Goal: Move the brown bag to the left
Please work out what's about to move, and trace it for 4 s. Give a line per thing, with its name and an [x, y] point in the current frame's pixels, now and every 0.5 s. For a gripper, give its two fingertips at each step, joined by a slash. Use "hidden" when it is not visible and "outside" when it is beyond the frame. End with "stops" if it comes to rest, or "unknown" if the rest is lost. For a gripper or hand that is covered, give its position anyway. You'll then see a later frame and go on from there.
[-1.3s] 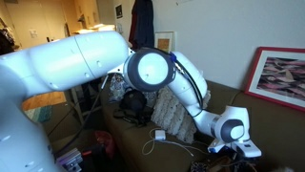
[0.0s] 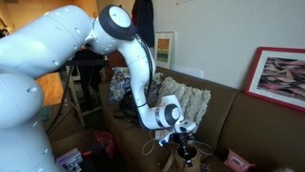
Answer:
brown bag with strap: [186, 162] [183, 159] [184, 164] [184, 168] stops
gripper: [191, 165]/[190, 164] [186, 161]/[185, 159] [186, 162]/[186, 159] [198, 170]/[195, 159] stops

